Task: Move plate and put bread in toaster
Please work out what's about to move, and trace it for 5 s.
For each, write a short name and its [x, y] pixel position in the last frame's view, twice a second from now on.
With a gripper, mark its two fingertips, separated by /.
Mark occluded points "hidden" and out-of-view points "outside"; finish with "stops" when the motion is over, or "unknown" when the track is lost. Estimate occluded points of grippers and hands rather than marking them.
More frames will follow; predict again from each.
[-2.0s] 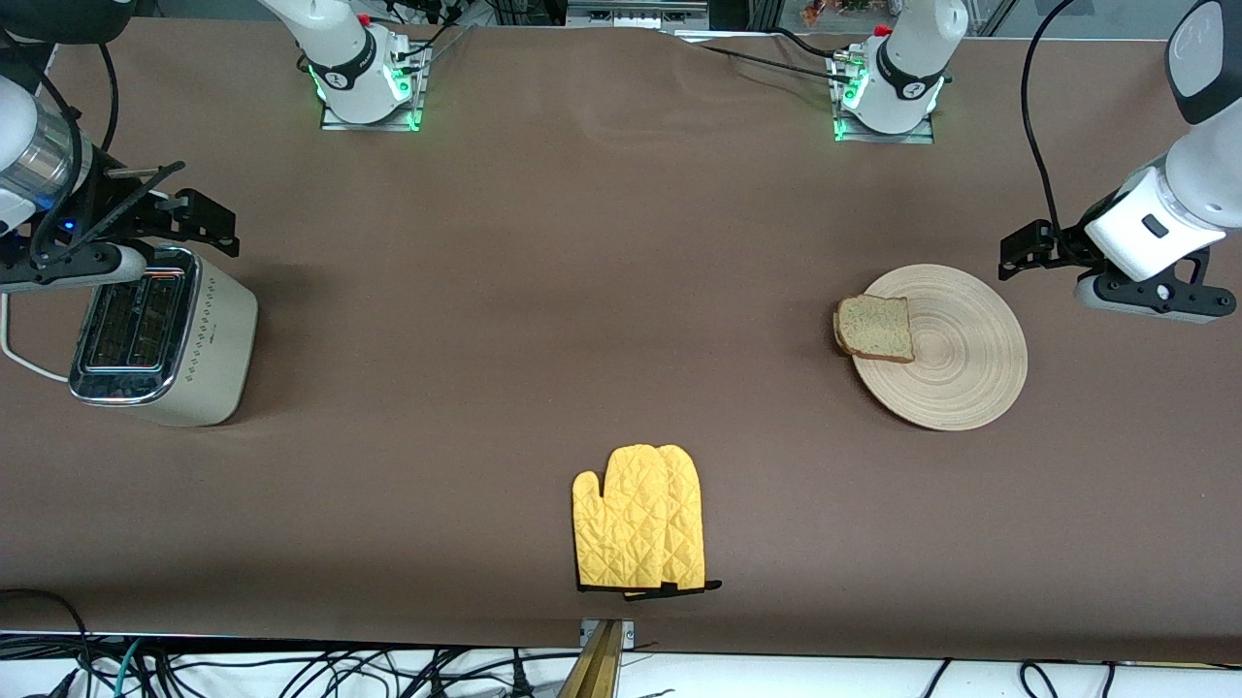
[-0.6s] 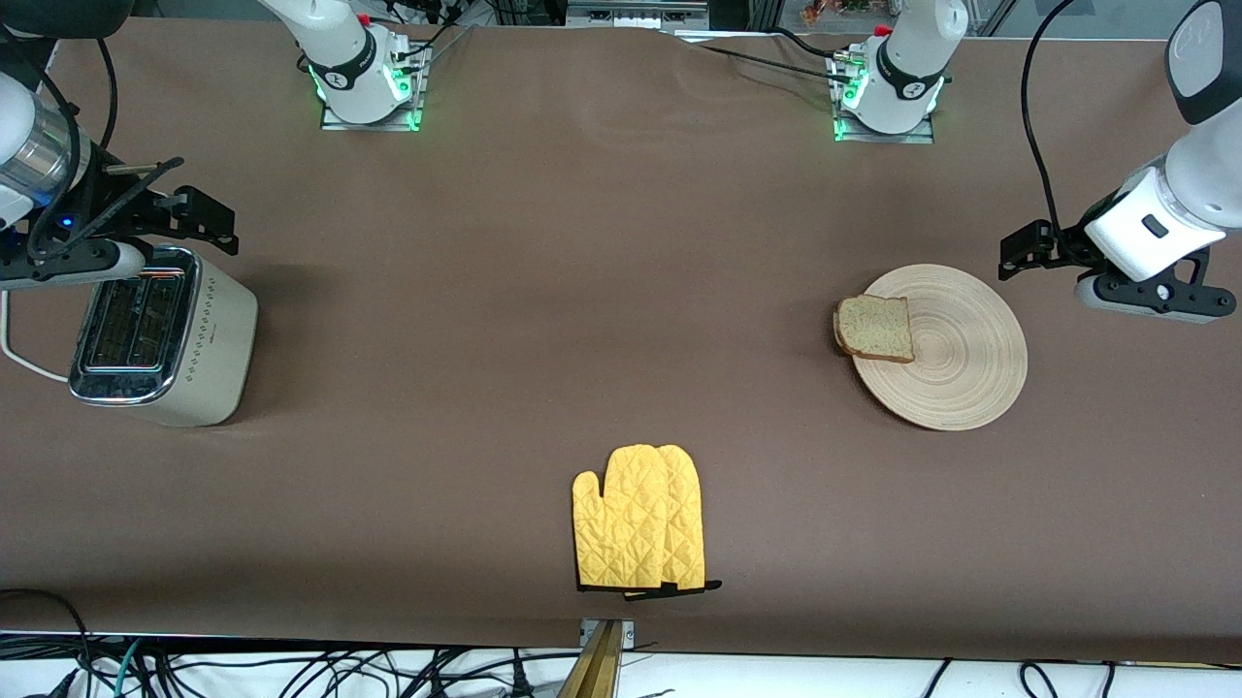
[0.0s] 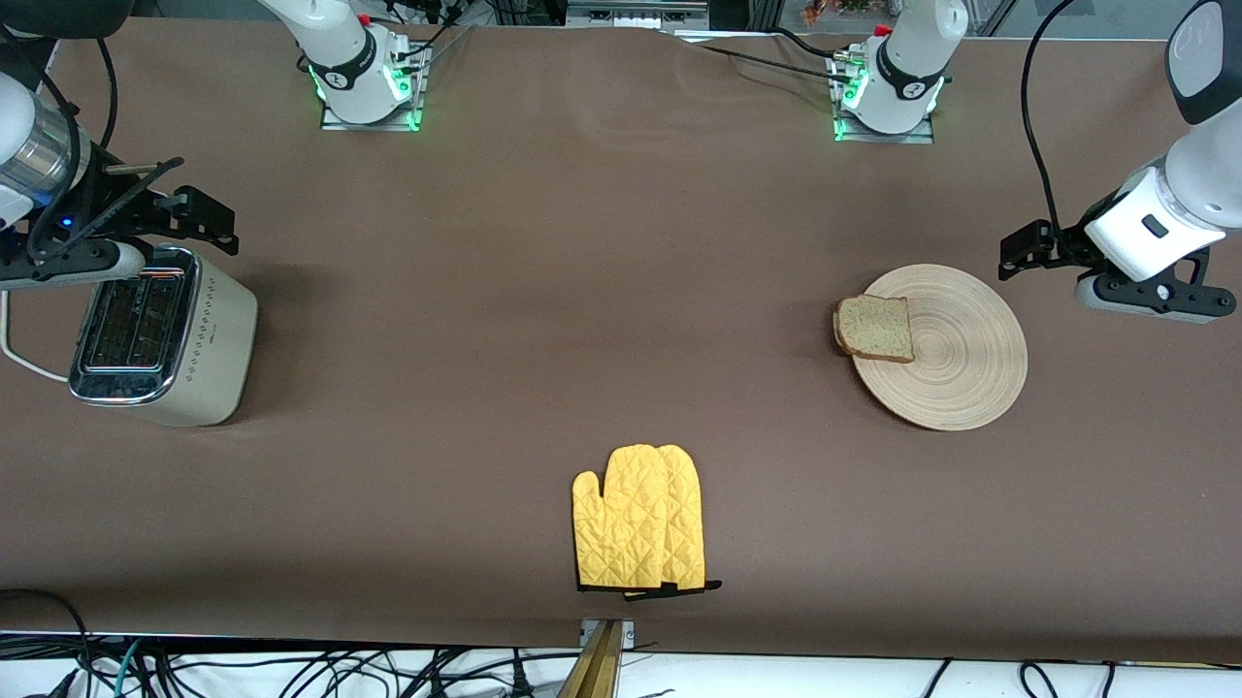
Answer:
robot's left gripper: [1004, 272]/[1076, 283] [1004, 273]/[1076, 283] [1005, 273]/[1077, 283] [1005, 273]/[1077, 283] [1007, 273]/[1079, 283] [1018, 279]/[1089, 287] [1079, 306]/[1126, 321] [1056, 324]/[1075, 343] [1032, 336]/[1042, 353] [1011, 345]/[1017, 358] [997, 350]/[998, 352]

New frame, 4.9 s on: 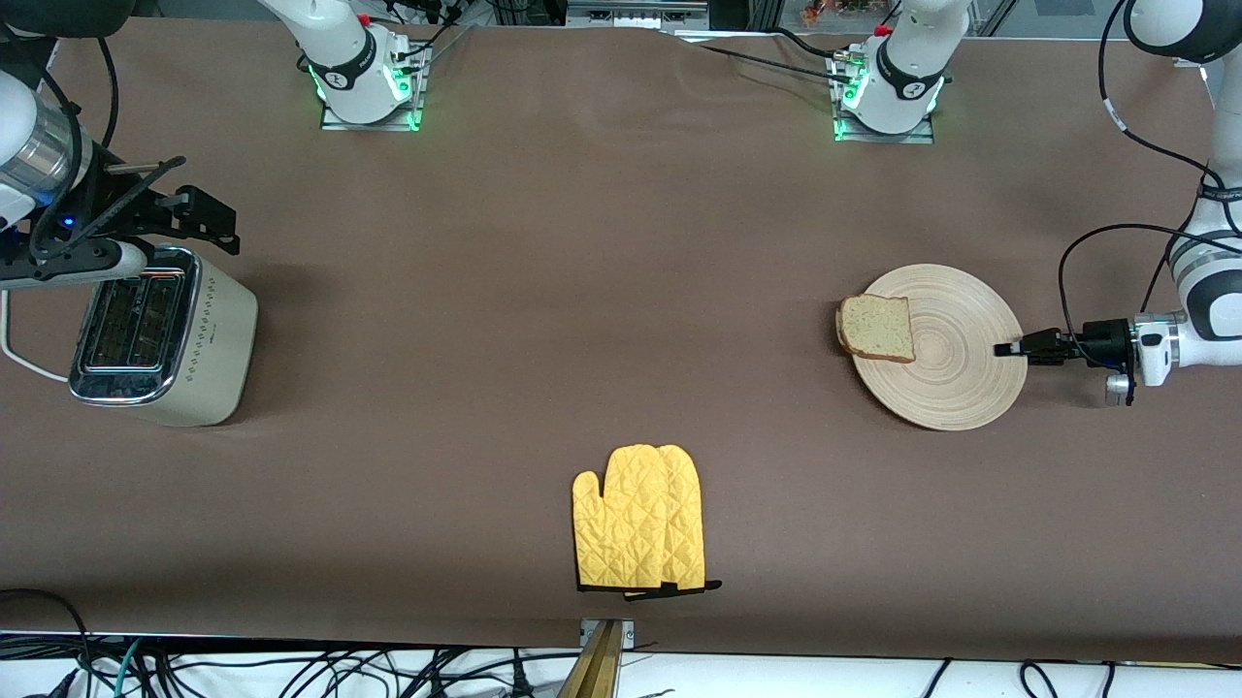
round wooden plate: [941, 347] [922, 357] [842, 378] [773, 370] [704, 363] [685, 360] stops
slice of bread: [877, 328] [856, 339] [776, 362] [711, 352] [647, 342] [630, 338] stops
robot's left gripper: [996, 350]/[998, 353] [985, 357]/[986, 358] [906, 380]/[906, 381] [814, 390]/[815, 391] [760, 373]/[761, 375] [742, 368]/[744, 370] [778, 373]/[789, 386] [886, 379]/[918, 406] [996, 349]/[1062, 382] [1009, 308]/[1087, 318] [1013, 285]/[1090, 292]
robot's right gripper: [156, 256]/[233, 248] [156, 256]/[233, 248] [156, 256]/[233, 248] [155, 256]/[232, 248] [149, 257]/[226, 250] [150, 257]/[226, 250] [153, 260]/[229, 253] [155, 261]/[231, 253] [341, 270]/[399, 258] [476, 307]/[525, 299] [539, 311]/[584, 305]

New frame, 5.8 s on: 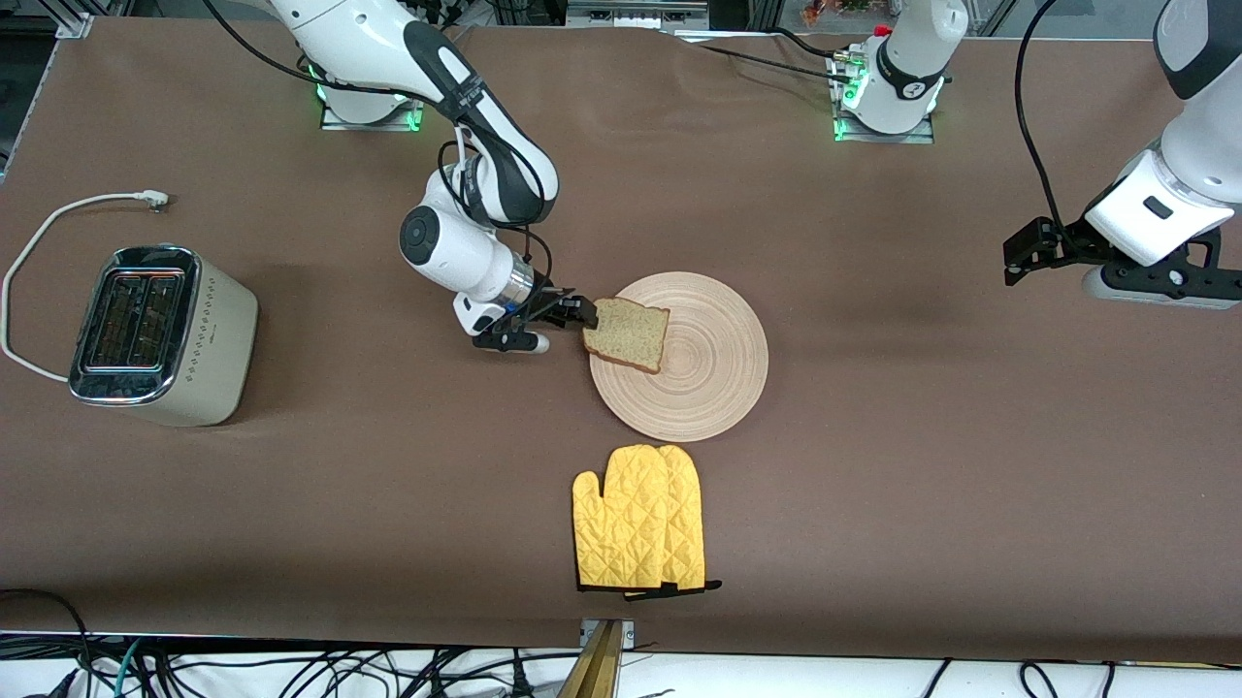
slice of bread: [627, 334] [627, 334] [619, 334] [596, 334] [572, 334] [495, 332] [336, 335] [174, 333] [75, 306] [82, 311] [96, 313]
robot's right gripper: [563, 321]/[594, 322] [573, 323]/[592, 323] [586, 323]/[589, 323] [591, 324]/[593, 324] [564, 325]/[565, 325] [452, 328]/[454, 328] [260, 351]/[262, 350] [112, 330]/[116, 329] outside [28, 305]/[32, 305] [38, 309]/[42, 309]

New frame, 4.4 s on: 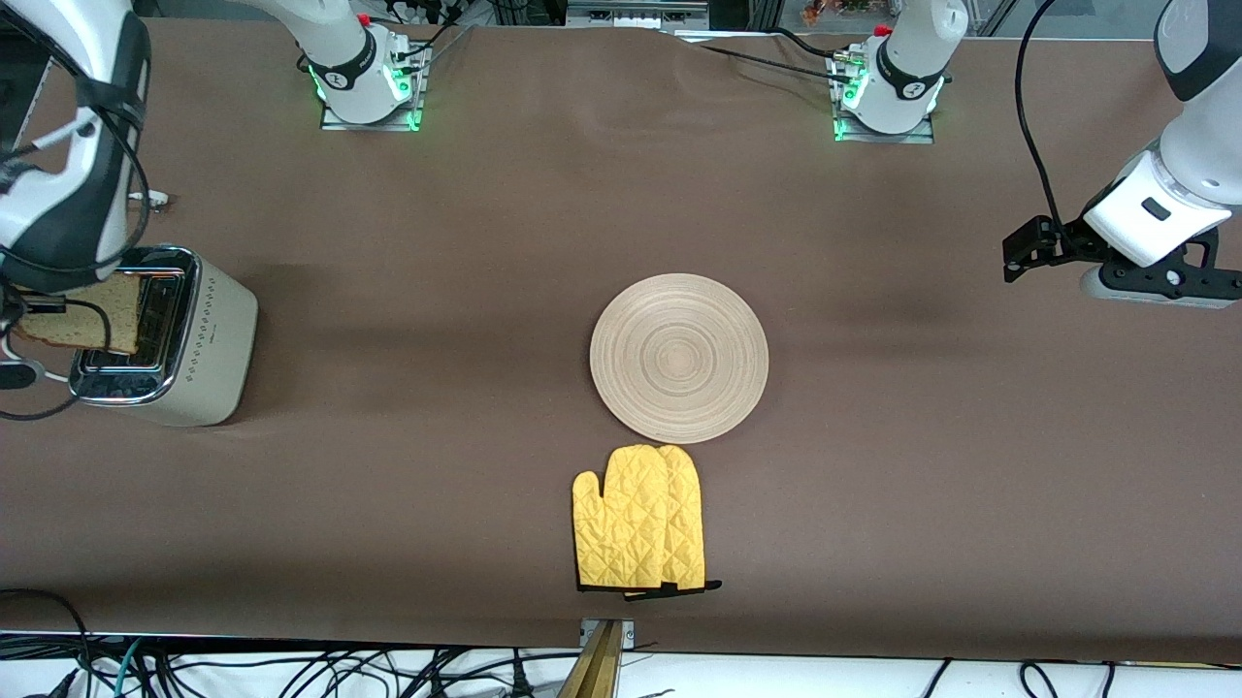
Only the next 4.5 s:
slice of bread: [80, 310] [93, 313] [107, 315] [118, 323] [124, 330] hidden hidden hidden hidden [149, 322]
robot's right gripper: [19, 302]/[23, 302] [36, 308]/[40, 308] [51, 308]/[54, 308] [59, 313]/[62, 313] [68, 327]/[72, 327] [91, 343]/[134, 341] [104, 339]/[186, 332] [179, 296]/[250, 280] [161, 263]/[232, 247] [159, 262]/[233, 247]

